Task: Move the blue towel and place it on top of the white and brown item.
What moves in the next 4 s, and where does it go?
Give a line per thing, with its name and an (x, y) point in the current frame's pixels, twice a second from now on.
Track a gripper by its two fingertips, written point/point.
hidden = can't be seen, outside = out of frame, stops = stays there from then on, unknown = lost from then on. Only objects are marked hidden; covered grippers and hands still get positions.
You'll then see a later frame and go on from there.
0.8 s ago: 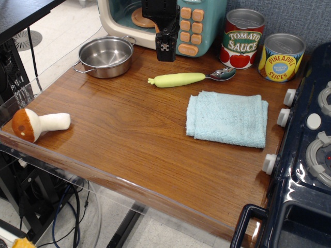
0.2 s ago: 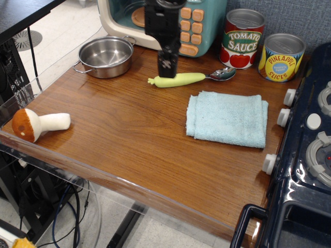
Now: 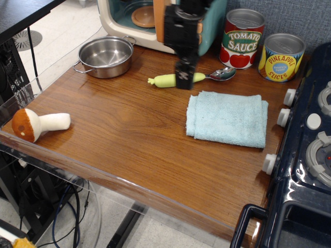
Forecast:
light blue folded towel: (228, 119) (228, 119) (228, 119) (218, 120) (202, 120) (169, 118) (125, 114) (106, 110) (102, 109)
black robot gripper: (184, 89)/(184, 84) (221, 104)/(221, 99) (239, 120)/(240, 115) (224, 129)/(225, 124) (207, 131)/(208, 126) (174, 129)/(175, 124) (131, 124)/(132, 119) (115, 113)/(116, 108) (113, 101)/(114, 96)

